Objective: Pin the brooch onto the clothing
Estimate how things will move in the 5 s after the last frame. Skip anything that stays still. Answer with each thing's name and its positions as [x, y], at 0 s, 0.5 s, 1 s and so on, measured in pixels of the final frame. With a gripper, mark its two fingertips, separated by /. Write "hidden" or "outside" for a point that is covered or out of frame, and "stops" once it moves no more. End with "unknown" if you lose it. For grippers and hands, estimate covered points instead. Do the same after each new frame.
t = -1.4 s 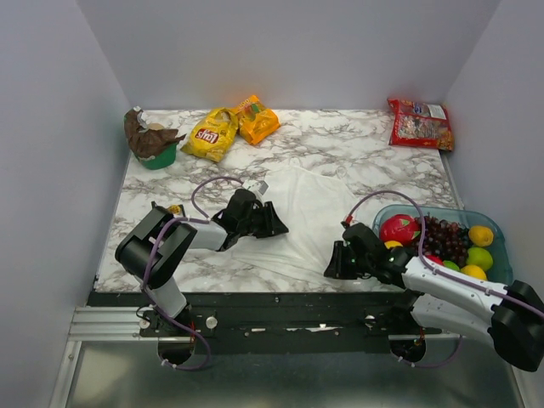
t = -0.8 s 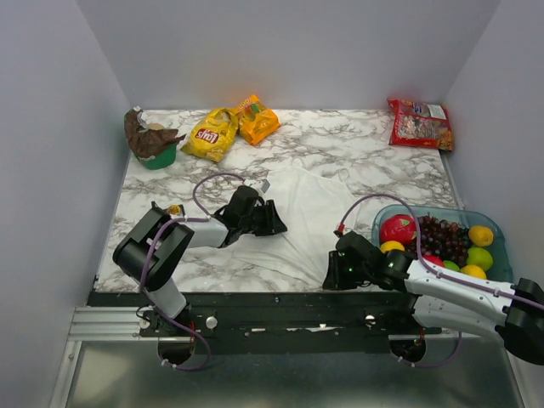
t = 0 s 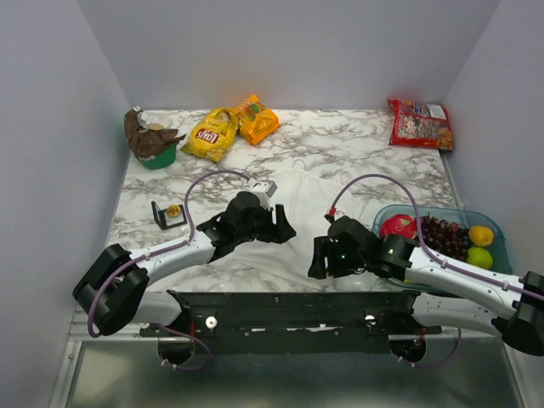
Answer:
robot's left gripper: [281, 229]/[295, 232] [280, 251]/[292, 252] [267, 257]/[278, 258] [257, 260]/[273, 261] [238, 220]/[259, 219] [203, 203]/[227, 202] [181, 204]/[208, 206] [175, 194]/[198, 198] [169, 201]/[187, 203] [167, 202]/[182, 205] [169, 205]/[182, 208]
robot's right gripper: [309, 274]/[326, 271] [318, 287]/[335, 285] [318, 235]/[338, 237] [316, 221]/[336, 223] [312, 207]/[333, 209] [312, 198]/[334, 197] [318, 159]/[341, 158] [337, 178]/[360, 177] [340, 184]/[363, 182] stops

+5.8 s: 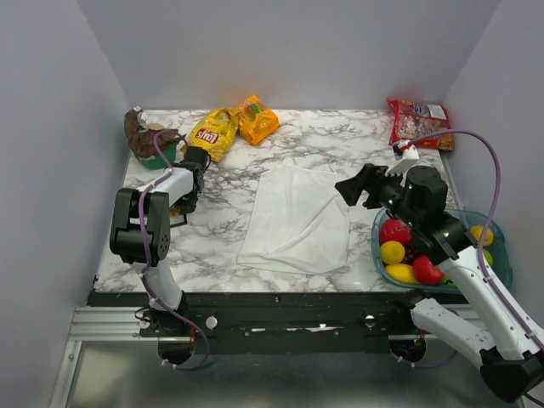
round brooch: [173, 211] [173, 211] [173, 209] [173, 209] hidden hidden hidden hidden hidden [250, 184] [277, 196]
robot's left gripper: [170, 209]/[180, 212] [169, 209]/[175, 210] [171, 206]/[177, 207] [171, 209]/[178, 211] [168, 211]/[174, 214] [168, 211]/[170, 212] [166, 208]/[166, 208] [165, 208]/[165, 208] [173, 189]/[173, 189] [229, 179]/[229, 179] [276, 198]/[276, 198]
robot's right gripper: [337, 183]/[359, 183] [337, 184]/[359, 183] [337, 184]/[359, 183] [336, 185]/[358, 183] [336, 185]/[357, 184] [335, 186]/[356, 184] [335, 186]/[356, 184] [335, 186]/[356, 185] [337, 188]/[358, 185] [319, 197]/[334, 193] [316, 210]/[328, 201]

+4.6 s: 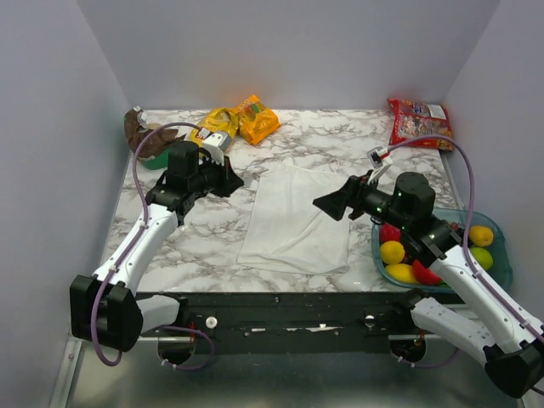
round brooch: [250, 184] [284, 199] [292, 212] [293, 216] [294, 220] stops
robot's left gripper: [244, 182]/[244, 182] [278, 200]/[278, 200] [286, 211]/[286, 211] [289, 215]/[289, 215] [289, 218]/[289, 218] stops
robot's right gripper: [315, 200]/[329, 195] [316, 211]/[329, 201] [306, 216]/[318, 205] [301, 213]/[306, 206] [298, 214]/[301, 210] [297, 215]/[299, 211] [297, 221]/[298, 218] stops

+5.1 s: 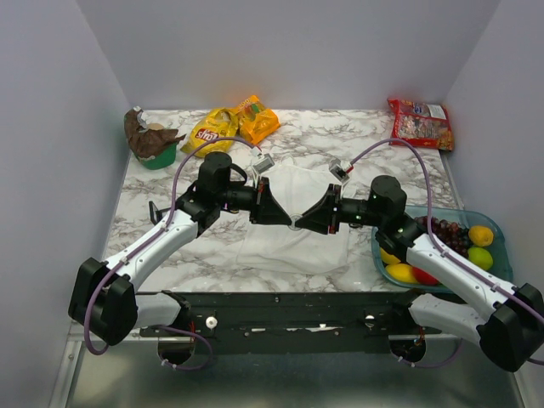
round brooch: [294, 223] [294, 224] [294, 224] [295, 226] [297, 231] [298, 235] [298, 237] [297, 239] [297, 221] [293, 199] [284, 186]
robot's left gripper: [293, 221]/[293, 221] [292, 223]/[292, 223] [292, 222]/[292, 222] [293, 224]/[293, 224] [293, 226]/[293, 226] [295, 233]/[295, 233] [294, 236]/[294, 236] [294, 234]/[295, 238] [287, 216]/[293, 231] [271, 192]/[283, 205] [269, 186]/[277, 196]
robot's right gripper: [296, 223]/[296, 220] [293, 224]/[294, 221] [293, 222]/[293, 222] [296, 226]/[298, 222] [298, 227]/[303, 216] [299, 229]/[302, 223] [300, 230]/[300, 229] [299, 231]/[299, 231] [300, 223]/[300, 223] [298, 189]/[298, 189] [293, 180]/[293, 180]

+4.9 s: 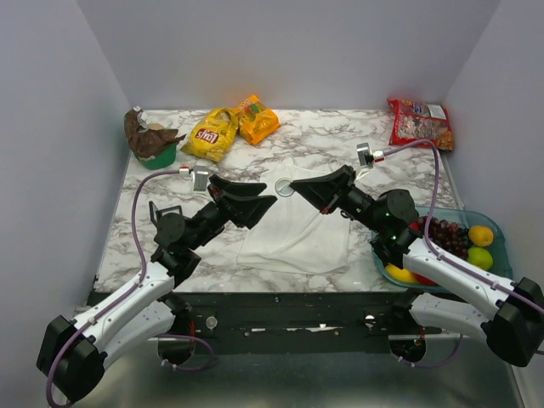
robot's left gripper: [267, 185]/[276, 195] [273, 187]/[280, 195] [277, 188]/[281, 194] [279, 188]/[281, 191] [280, 190]/[280, 190] [281, 196]/[281, 196] [281, 186]/[281, 186] [281, 195]/[281, 195] [282, 196]/[282, 196] [294, 197]/[294, 197] [292, 196]/[292, 196]
robot's right gripper: [292, 183]/[292, 183] [290, 181]/[290, 181] [287, 181]/[287, 181] [285, 181]/[285, 181] [285, 183]/[285, 183] [288, 190]/[289, 189] [314, 188]/[331, 183] [321, 193]/[343, 197] [317, 196]/[334, 201] [315, 199]/[328, 205] [316, 201]/[325, 206]

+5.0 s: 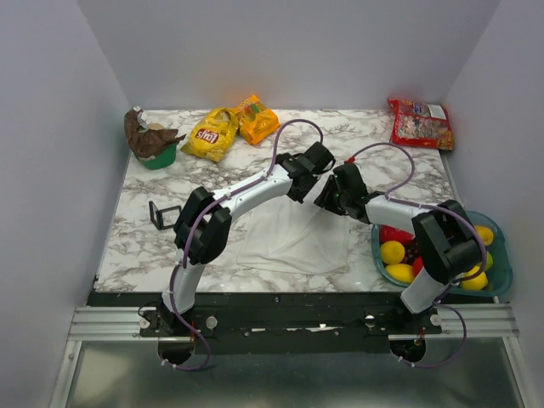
robot's left gripper: [292, 196]/[292, 196] [288, 200]/[288, 200] [289, 196]/[289, 196] [300, 197]/[300, 197] [302, 202]/[302, 202] [304, 202]/[304, 202] [303, 202]/[303, 202] [304, 203]/[304, 203] [308, 206]/[308, 206] [314, 209]/[314, 209] [325, 215]/[325, 215]
robot's right gripper: [316, 202]/[325, 206] [316, 203]/[316, 203] [312, 196]/[321, 199] [339, 199]/[355, 207] [349, 208]/[365, 216] [348, 212]/[364, 220] stops

